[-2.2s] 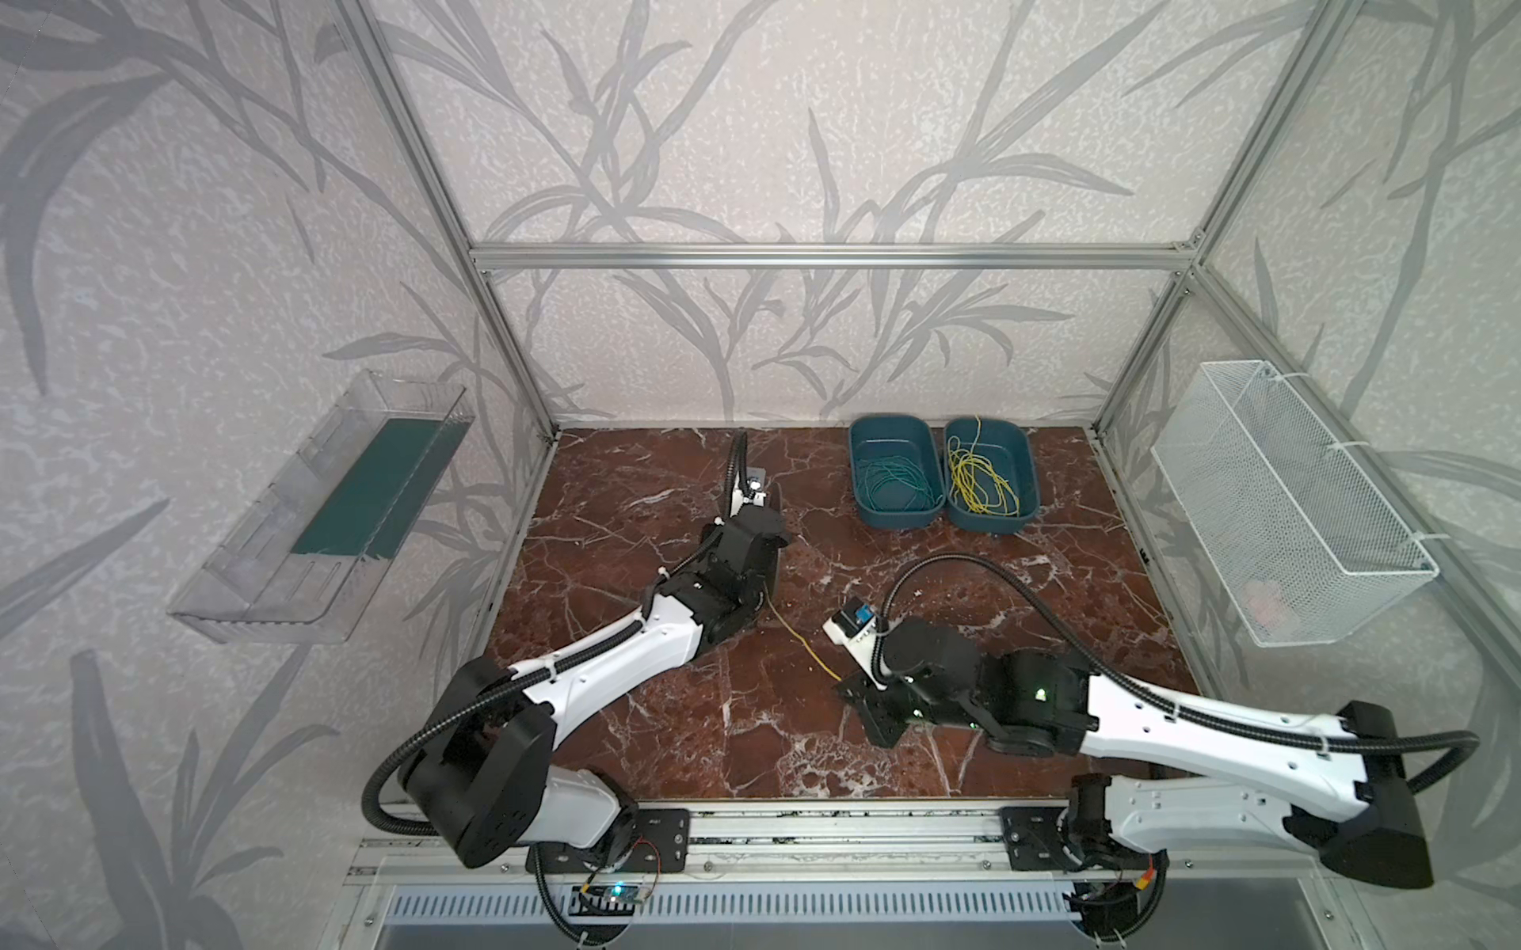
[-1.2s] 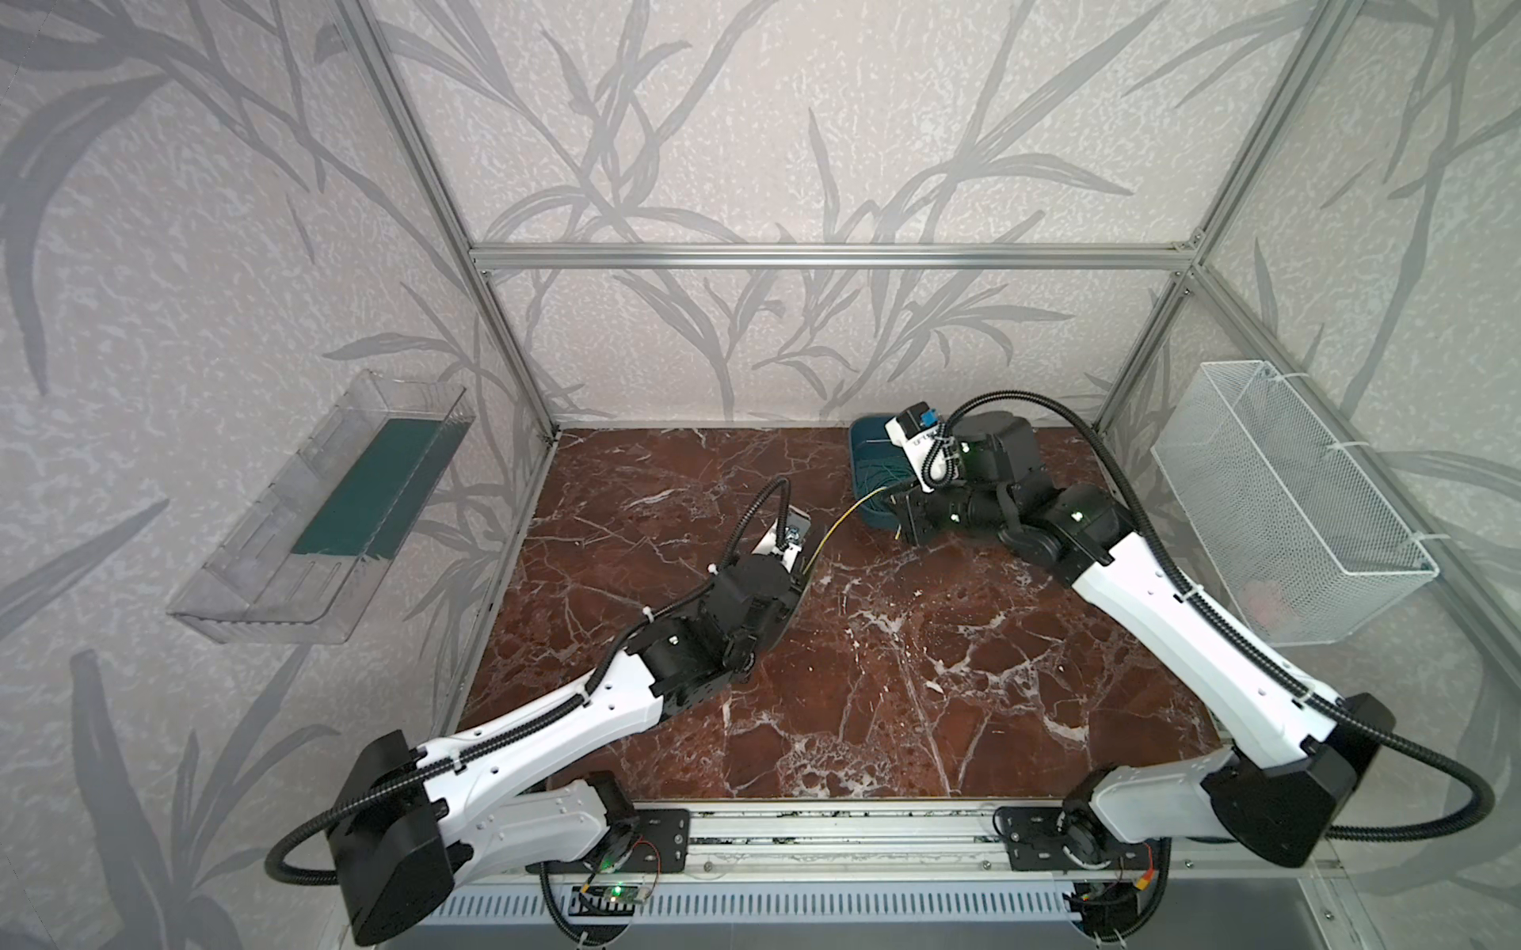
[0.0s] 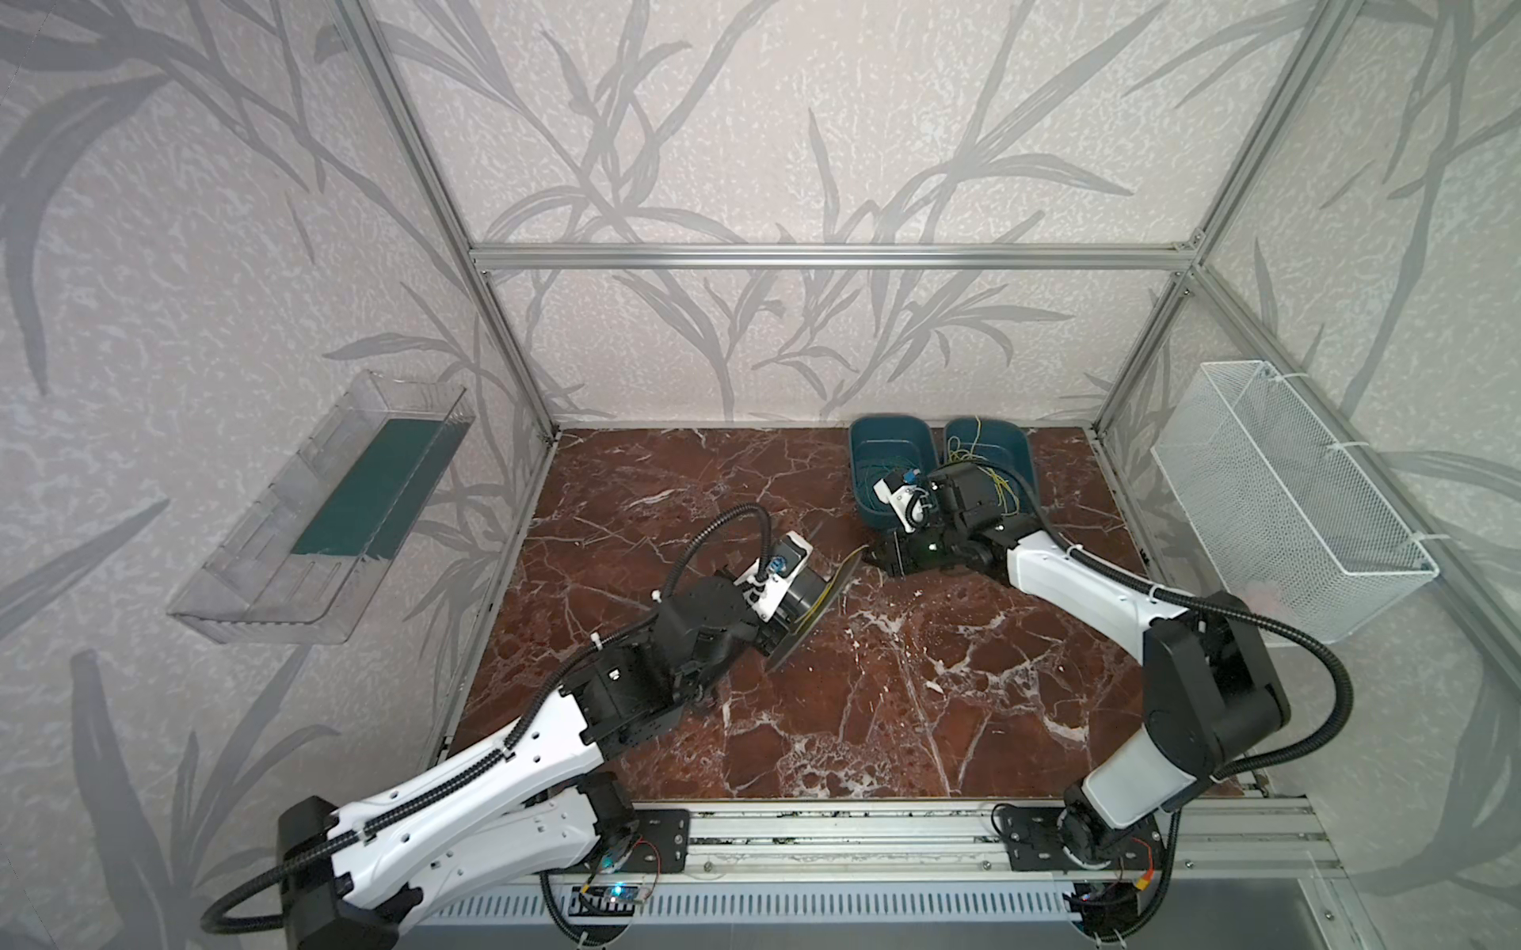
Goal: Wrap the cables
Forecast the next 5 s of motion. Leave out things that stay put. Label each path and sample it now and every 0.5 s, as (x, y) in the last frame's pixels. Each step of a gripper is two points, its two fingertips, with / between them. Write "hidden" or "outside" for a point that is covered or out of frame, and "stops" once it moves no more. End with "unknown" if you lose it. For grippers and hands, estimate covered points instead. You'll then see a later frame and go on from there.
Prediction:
grey spool: (806, 598) (795, 581) (794, 570) (799, 568) (808, 570) (801, 585) (794, 601) stops
yellow cable: (822, 594) (803, 585) (789, 570) stops
robot's left gripper: (796, 565)/(796, 566) (775, 539)/(776, 540) (761, 527)/(761, 527) (762, 531)/(763, 531) (773, 531)/(773, 531) (773, 554)/(774, 554) stops
robot's right gripper: (866, 554)/(866, 554) (839, 581)/(840, 581) (825, 601)/(826, 601) (832, 607)/(833, 607) (840, 609)/(841, 609) (837, 629)/(837, 629) (837, 643)/(842, 643) (886, 630)/(894, 629) (852, 545)/(870, 549) (826, 527)/(841, 540) (818, 521)/(822, 526)

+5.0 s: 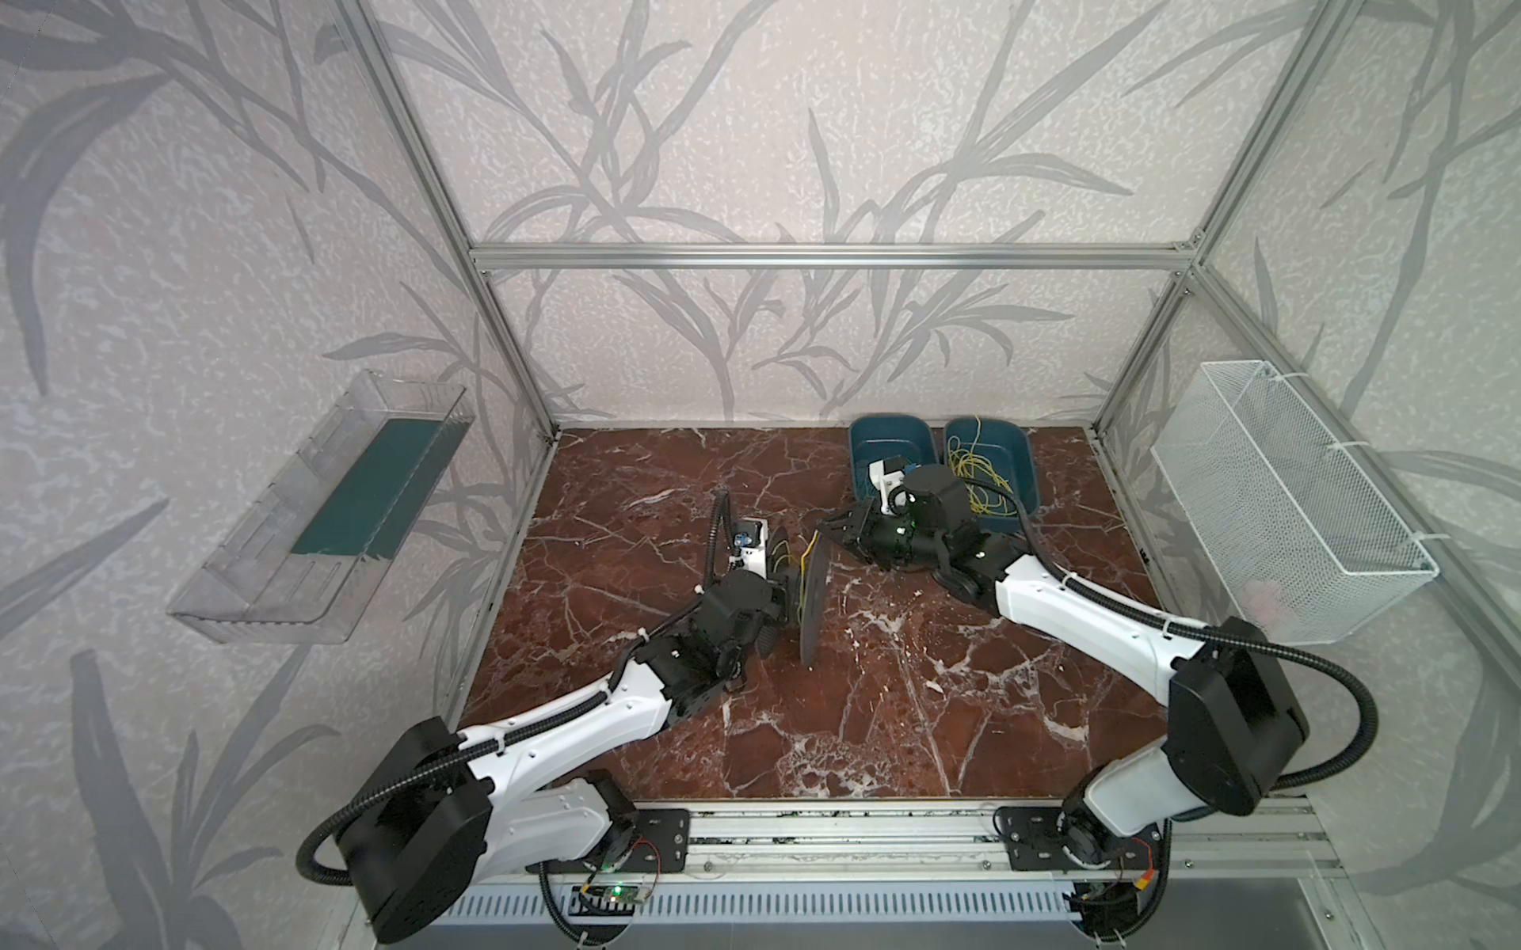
grey spool: (791, 603) (789, 601) (796, 608) (789, 606) (784, 587) (777, 572) (766, 532) (803, 553) (851, 605) (856, 622) (848, 622)
yellow cable: (801, 572) (801, 568) (808, 570) (782, 584) (775, 571) (768, 558) (749, 509) (780, 527) (825, 577) (833, 591) hidden
robot's left gripper: (774, 559)/(775, 559) (771, 561)/(771, 561) (778, 565)/(779, 565) (758, 564)/(759, 564) (752, 550)/(752, 550) (738, 544)/(739, 544) (723, 515)/(724, 515) (763, 524)/(763, 524) (813, 567)/(813, 567) (819, 587)/(819, 587) (805, 587)/(808, 586)
robot's right gripper: (817, 522)/(822, 527) (814, 511)/(814, 511) (839, 499)/(839, 499) (856, 574)/(856, 574) (834, 612)/(834, 612) (826, 629)/(826, 629) (831, 652)/(831, 652) (914, 594)/(929, 598) (916, 584)/(942, 586) (908, 598)/(936, 599) (903, 617)/(929, 618)

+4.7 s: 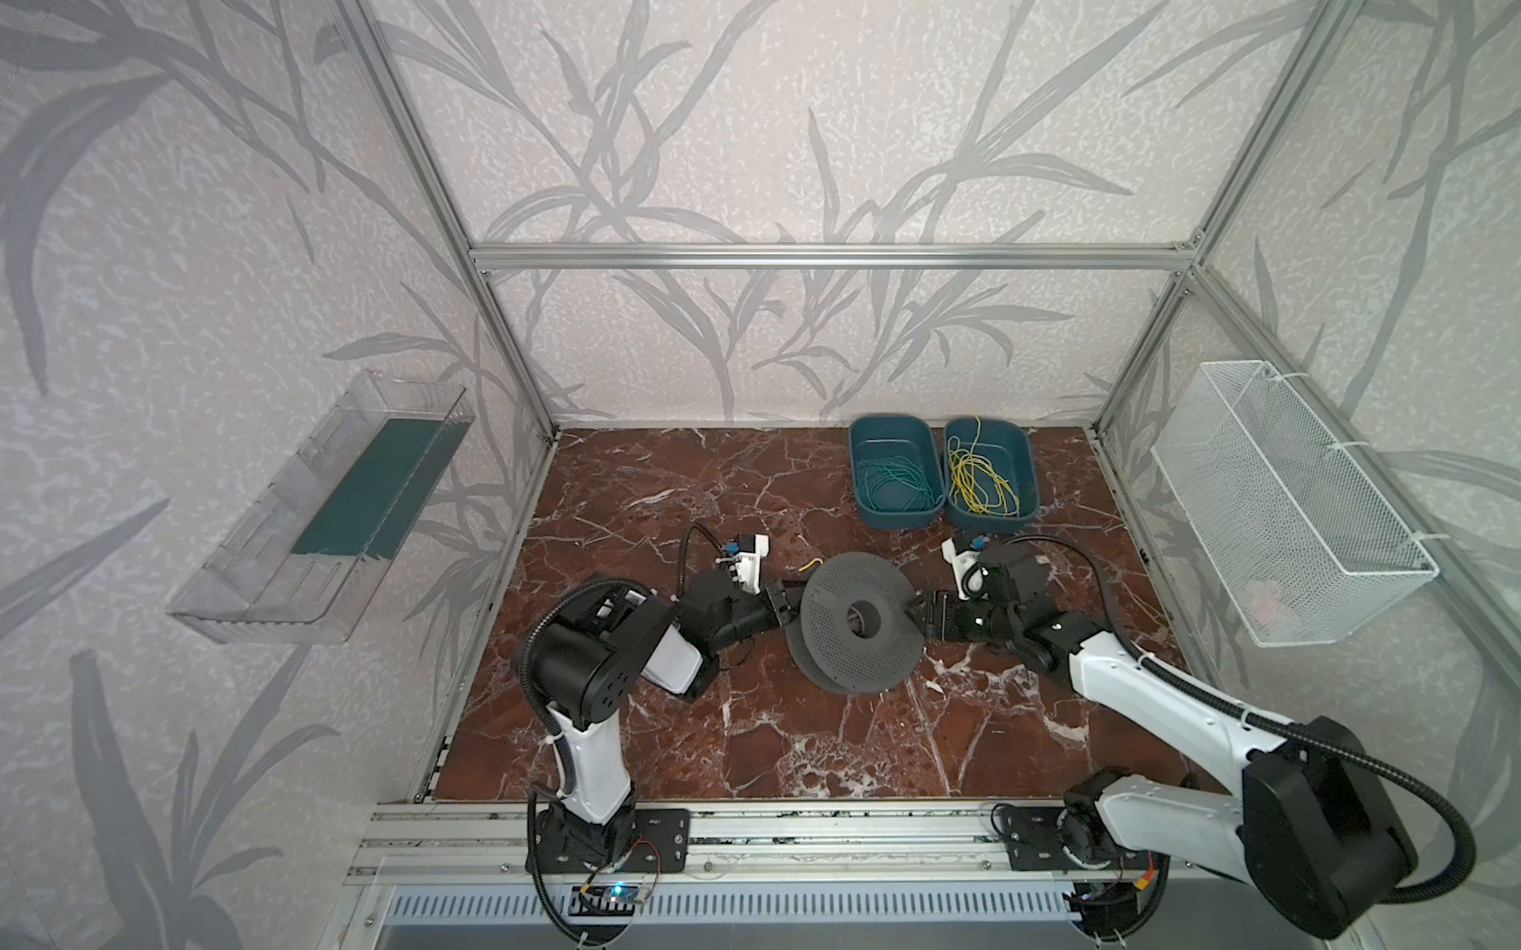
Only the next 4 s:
robot's left gripper: (817, 586)/(817, 586) (792, 594)/(800, 592) (744, 585)/(782, 578) (645, 538)/(706, 521) (586, 590)/(650, 581) (586, 573)/(644, 562) (600, 550)/(658, 543) stops
robot's right gripper: (907, 608)/(934, 609) (896, 617)/(922, 620) (893, 618)/(918, 621) (918, 544)/(968, 538) (933, 580)/(987, 549) (963, 568)/(1020, 548) (961, 585)/(1015, 570) (985, 547)/(1042, 544) (982, 552)/(1038, 549)

